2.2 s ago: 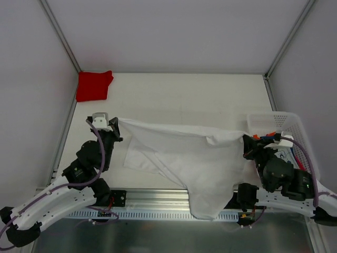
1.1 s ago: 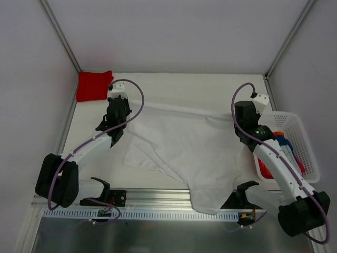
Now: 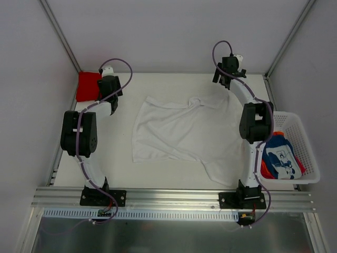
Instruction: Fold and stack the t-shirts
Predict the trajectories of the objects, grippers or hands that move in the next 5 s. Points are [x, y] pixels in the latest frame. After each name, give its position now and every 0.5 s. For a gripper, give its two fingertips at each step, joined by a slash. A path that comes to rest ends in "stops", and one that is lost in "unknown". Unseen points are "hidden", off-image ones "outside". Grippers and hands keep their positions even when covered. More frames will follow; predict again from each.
white t-shirt: [192, 134] [192, 134] [192, 134] [192, 134] [192, 134] [192, 134] [192, 134] [192, 134] [190, 133] [183, 131] [183, 131]
robot's left gripper: [107, 90]/[116, 88] [120, 78]/[137, 78] [139, 108]/[151, 109] [143, 110]/[152, 110] [142, 101]/[156, 100] [144, 105]/[155, 100] [147, 105]/[154, 101] [151, 100]/[151, 100] [142, 99]/[142, 99] [127, 99]/[135, 95] [130, 91]/[145, 86]
robot's right gripper: [219, 81]/[235, 85] [220, 78]/[238, 81] [215, 119]/[233, 122] [221, 123]/[240, 128] [217, 126]/[236, 130] [219, 127]/[238, 131] [217, 129]/[236, 132] [215, 130]/[234, 132] [213, 131]/[232, 133] [208, 133]/[227, 134] [197, 115]/[216, 114]

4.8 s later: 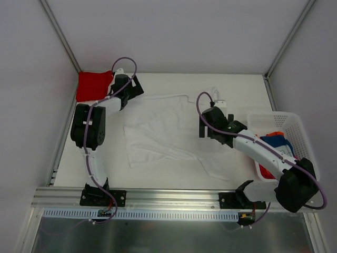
white t-shirt: [183, 131] [183, 131] [183, 131] [183, 131] [183, 131] [187, 123] [191, 115] [192, 111] stops
robot's left gripper: [128, 95]/[142, 89] [138, 108]/[154, 106] [144, 128]/[159, 128] [148, 131]/[164, 132] [151, 136]/[166, 137] [151, 138]/[166, 140] [152, 141]/[168, 143] [155, 139]/[171, 141] [157, 141]/[172, 144] [151, 140]/[167, 142] [149, 142]/[166, 143]
robot's right gripper: [205, 131]/[224, 131] [189, 98]/[203, 97] [199, 99]/[199, 99] [201, 105]/[201, 105] [202, 99]/[202, 99] [201, 92]/[202, 92] [202, 78]/[208, 83] [205, 63]/[211, 68] [212, 48]/[223, 52] [222, 98]/[236, 102] [218, 141]/[222, 142]

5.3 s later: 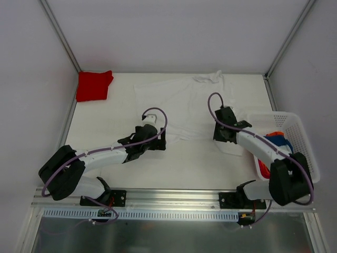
white t-shirt: [192, 111] [192, 111] [191, 113] [186, 126] [185, 138] stops
robot's left gripper: [149, 140]/[165, 142] [159, 124]/[159, 124] [166, 128]/[166, 128] [162, 141]/[162, 141] [145, 156]/[145, 156] [139, 152]/[140, 152] [131, 139]/[148, 139] [131, 147]/[147, 149] stops
robot's right gripper: [217, 138]/[217, 138] [218, 120]/[218, 120] [215, 125]/[215, 125] [205, 142]/[205, 142] [216, 156]/[216, 156] [211, 151]/[226, 157] [202, 106]/[217, 112] [211, 98]/[224, 105] [213, 101]/[227, 108] [210, 102]/[221, 108] [215, 105]/[215, 105]

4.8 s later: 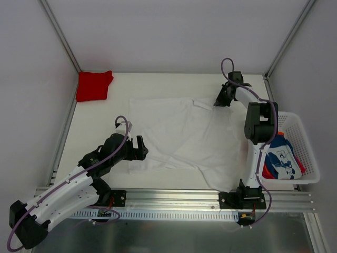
white t-shirt: [185, 138] [185, 138] [185, 137] [187, 137] [187, 137] [187, 137] [187, 137] [188, 136] [190, 134] [192, 130] [193, 127]
robot's right gripper: [215, 105]/[215, 105] [215, 105]/[216, 106] [216, 104]/[217, 105] [217, 100]/[218, 100] [216, 100]/[220, 101] [217, 100]/[219, 101] [217, 102]/[217, 102] [216, 95]/[216, 95] [210, 85]/[210, 85] [208, 75]/[216, 83] [220, 77]/[234, 85]

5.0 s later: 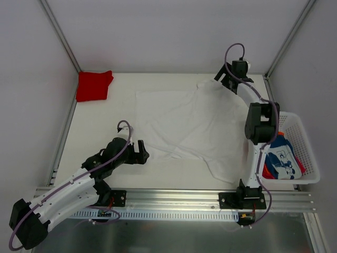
white t-shirt: [193, 127] [193, 127] [193, 127] [193, 127] [193, 127] [186, 129] [173, 135] stops
robot's left gripper: [132, 153]/[148, 154] [134, 154]/[149, 154] [143, 155]/[154, 154] [165, 124]/[166, 124] [166, 132]/[166, 132] [152, 138]/[153, 138] [135, 141]/[136, 141] [126, 133]/[145, 131] [125, 165]/[141, 161] stops
robot's right gripper: [217, 78]/[229, 87] [229, 120]/[246, 129] [213, 147]/[231, 153] [209, 152]/[227, 157] [211, 151]/[229, 156] [211, 151]/[230, 156] [213, 152]/[231, 158] [213, 155]/[232, 160] [207, 179]/[227, 182] [196, 181]/[216, 184] [195, 188]/[215, 193]

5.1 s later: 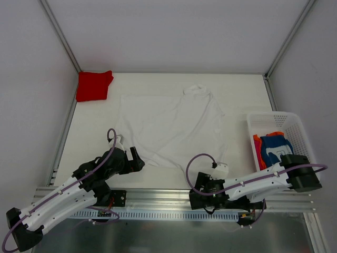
robot's left gripper: [127, 166]/[144, 163] [128, 166]/[144, 163] [128, 166]/[144, 163] [128, 166]/[144, 163] [119, 168]/[137, 163] [112, 179]/[131, 173] [110, 170]/[129, 162] [106, 175]/[122, 162] [106, 176]/[119, 163] [109, 169]/[122, 158] [116, 165]/[125, 156]
robot's right gripper: [199, 189]/[218, 194] [203, 184]/[221, 190] [207, 184]/[219, 188] [210, 187]/[213, 187] [206, 186]/[206, 186] [204, 183]/[204, 183] [206, 181]/[206, 181] [207, 181]/[207, 181] stops

